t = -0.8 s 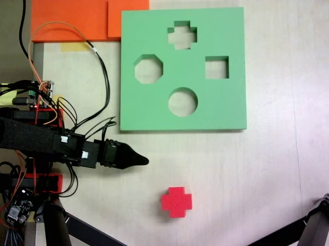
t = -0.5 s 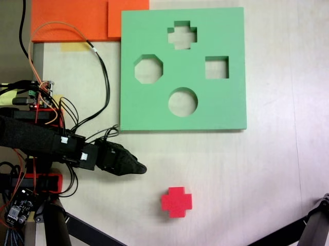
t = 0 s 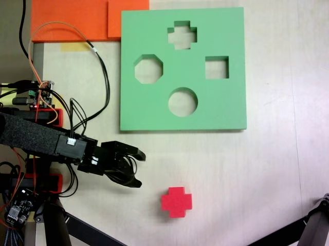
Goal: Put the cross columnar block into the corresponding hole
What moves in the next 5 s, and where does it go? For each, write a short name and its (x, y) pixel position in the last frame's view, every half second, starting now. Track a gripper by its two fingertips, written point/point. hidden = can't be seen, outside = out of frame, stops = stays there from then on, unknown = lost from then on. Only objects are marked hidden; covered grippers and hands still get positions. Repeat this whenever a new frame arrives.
red cross-shaped block: (177, 201) (177, 201) (177, 201) (177, 201) (177, 201) (176, 198) (171, 192) (191, 135) (187, 69) (183, 36) (183, 31)
black robot gripper: (144, 158)/(141, 184) (156, 173)/(150, 204) (167, 185)/(160, 220) (176, 186)/(170, 219) (181, 186)/(176, 217) (180, 187)/(173, 211) (174, 182)/(169, 205) (188, 120)/(185, 150) (179, 54)/(180, 84) (175, 23)/(178, 51) (176, 18)/(178, 46)

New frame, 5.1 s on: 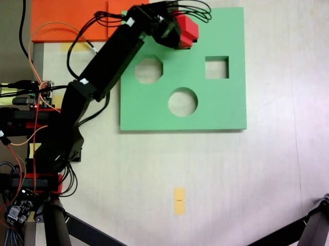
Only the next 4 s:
black robot gripper: (176, 17)/(178, 46) (174, 16)/(176, 45) (177, 16)/(179, 47) (180, 16)/(182, 50) (196, 63)/(202, 68) (182, 148)/(184, 149) (159, 145)/(161, 146) (149, 142)/(151, 143) (149, 142)/(150, 143)

